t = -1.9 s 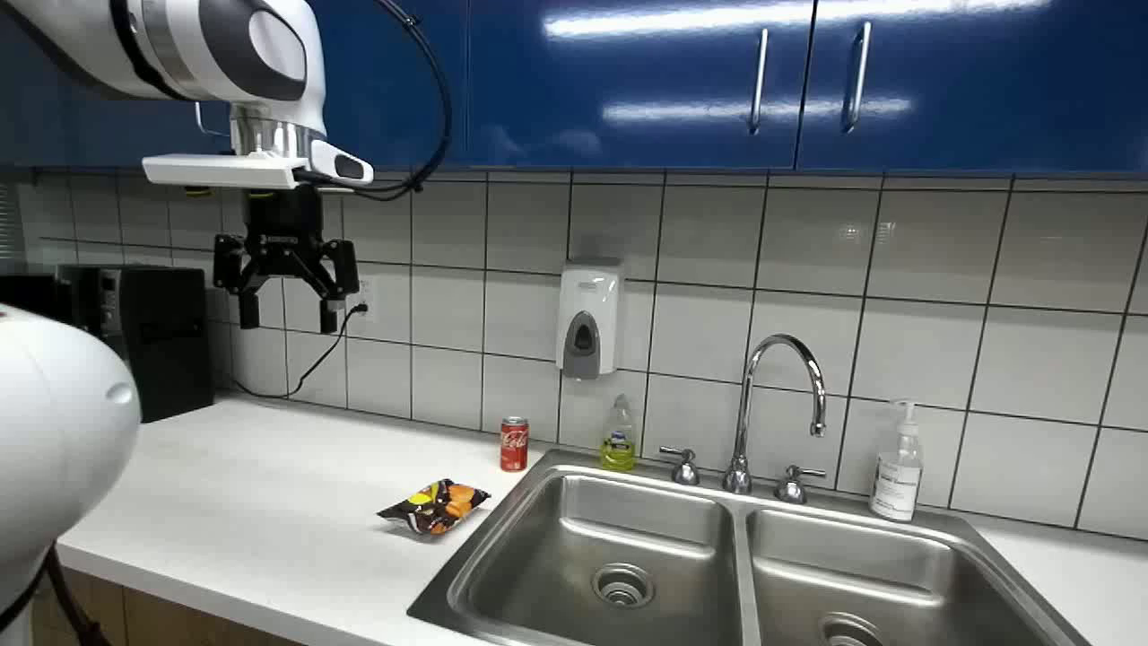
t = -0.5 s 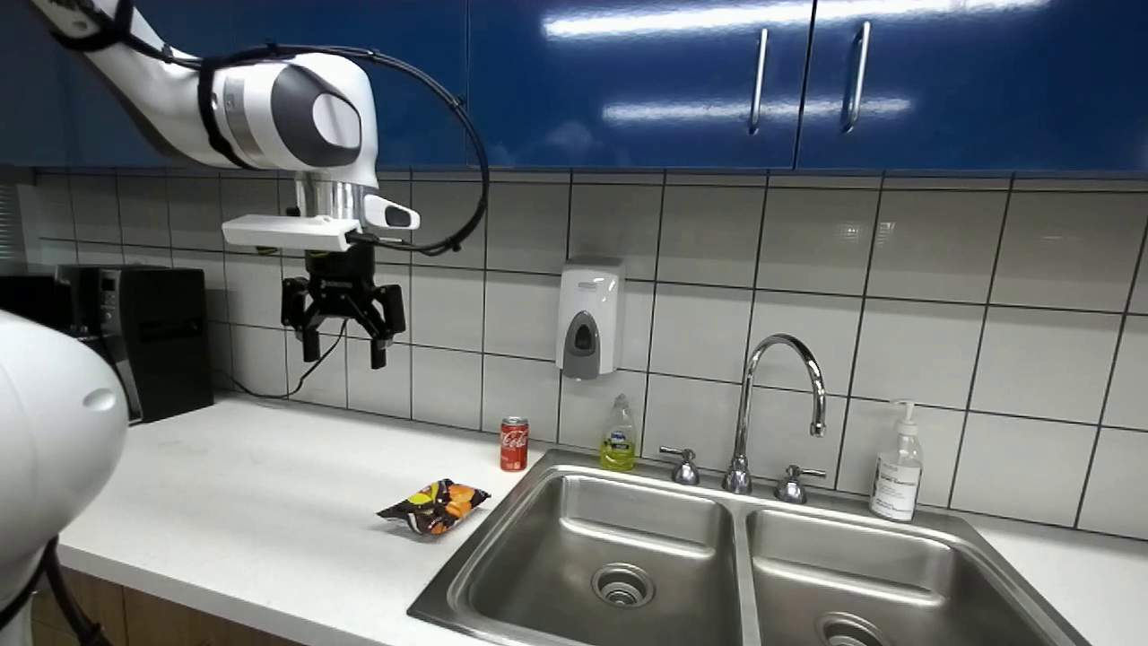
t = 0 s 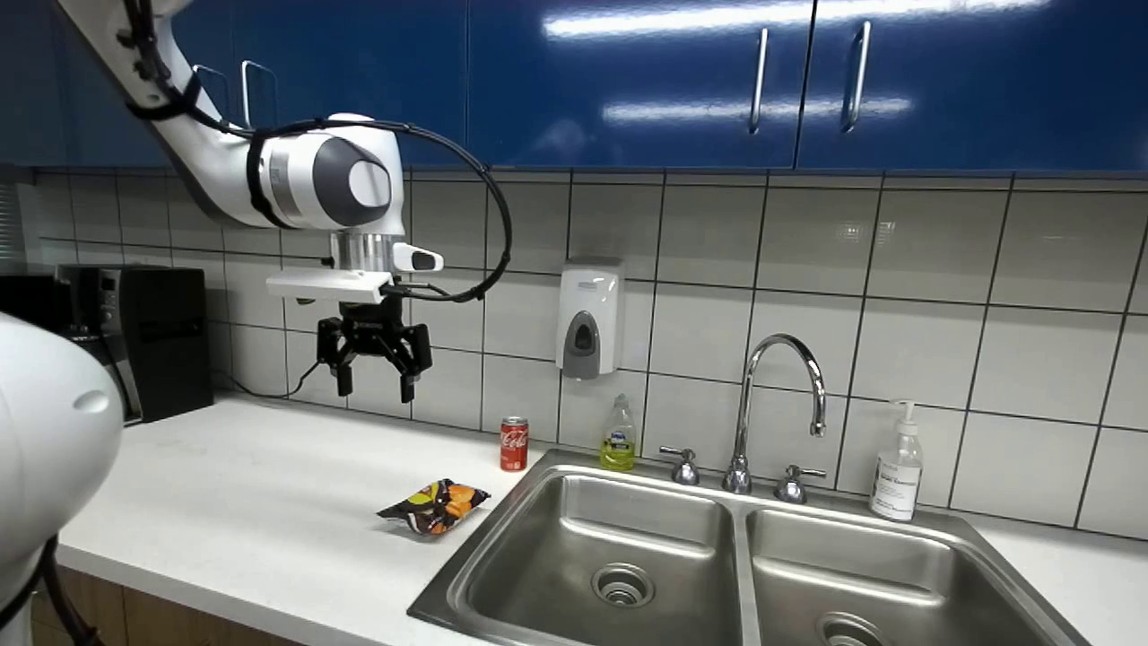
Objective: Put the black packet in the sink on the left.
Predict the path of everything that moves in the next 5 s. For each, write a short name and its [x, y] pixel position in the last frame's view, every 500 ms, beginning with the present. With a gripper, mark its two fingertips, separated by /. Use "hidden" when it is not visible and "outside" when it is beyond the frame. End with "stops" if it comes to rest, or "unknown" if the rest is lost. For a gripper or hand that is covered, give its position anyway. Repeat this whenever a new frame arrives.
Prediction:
black snack packet: [434, 508] [434, 508] [434, 508] [434, 508] [434, 508] [434, 508] [434, 508] [436, 502] [438, 495] [440, 483] [454, 463]
gripper: [406, 399]/[347, 394] [424, 432]/[367, 430] [450, 460]/[397, 458] [472, 472]/[422, 469] [468, 488]/[419, 486] [467, 493]/[418, 491] [458, 498]/[426, 497] [443, 501]/[440, 501] [442, 499]/[442, 499] [440, 471]/[440, 471] [452, 451]/[451, 451]

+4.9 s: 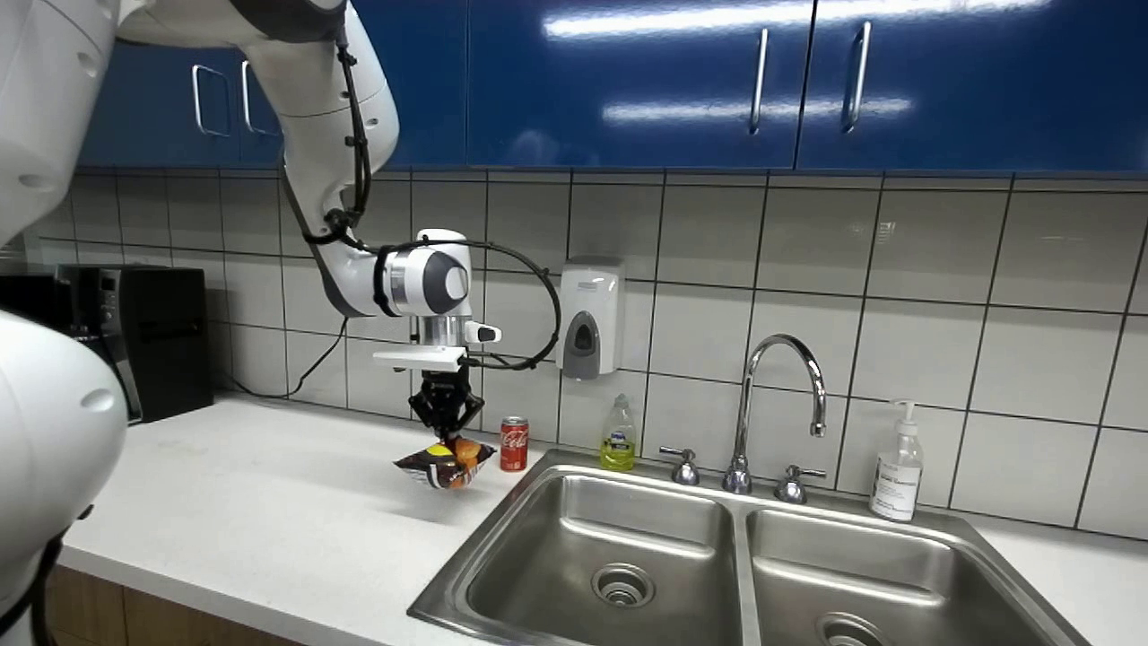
black snack packet: [447, 463] [499, 466] [558, 483] [584, 527] [577, 576] [572, 610] [572, 623] stops
gripper: [447, 452]/[447, 452] [498, 453]/[498, 453] [560, 469]/[559, 469] [584, 511]/[584, 511] [578, 562]/[578, 561] [572, 597]/[572, 597] [569, 613]/[569, 613] [572, 619]/[566, 617] [588, 607]/[555, 593] [582, 551]/[536, 536] [563, 509]/[514, 497]

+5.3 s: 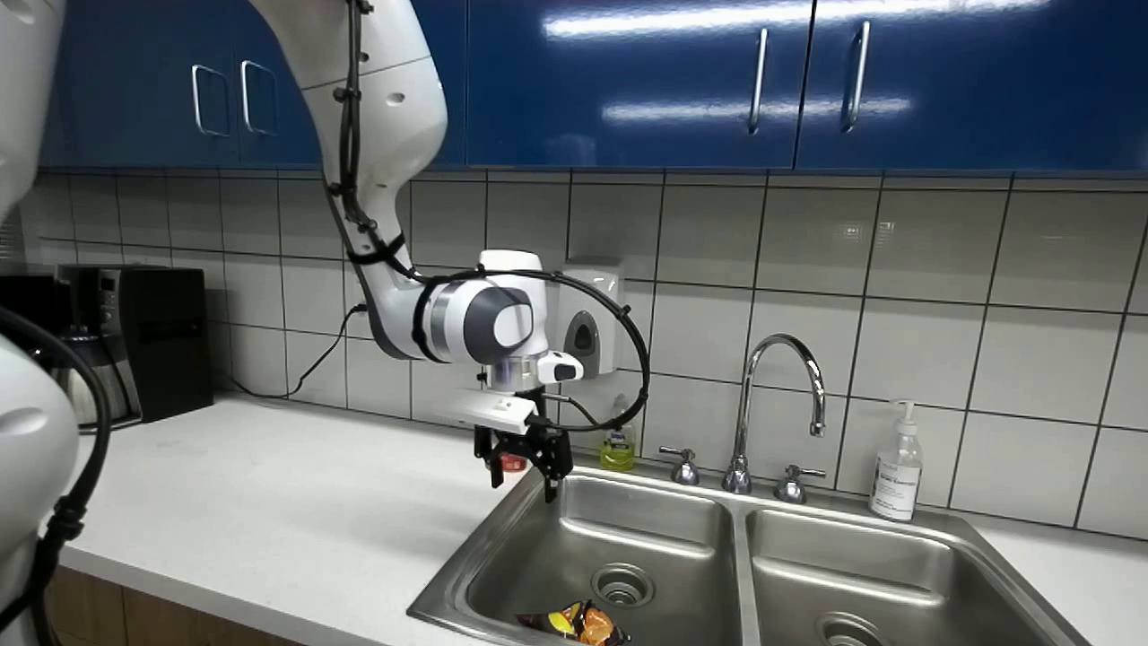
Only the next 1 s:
gripper: [550, 499]/[499, 488] [504, 498]/[446, 487] [481, 494]/[419, 483]

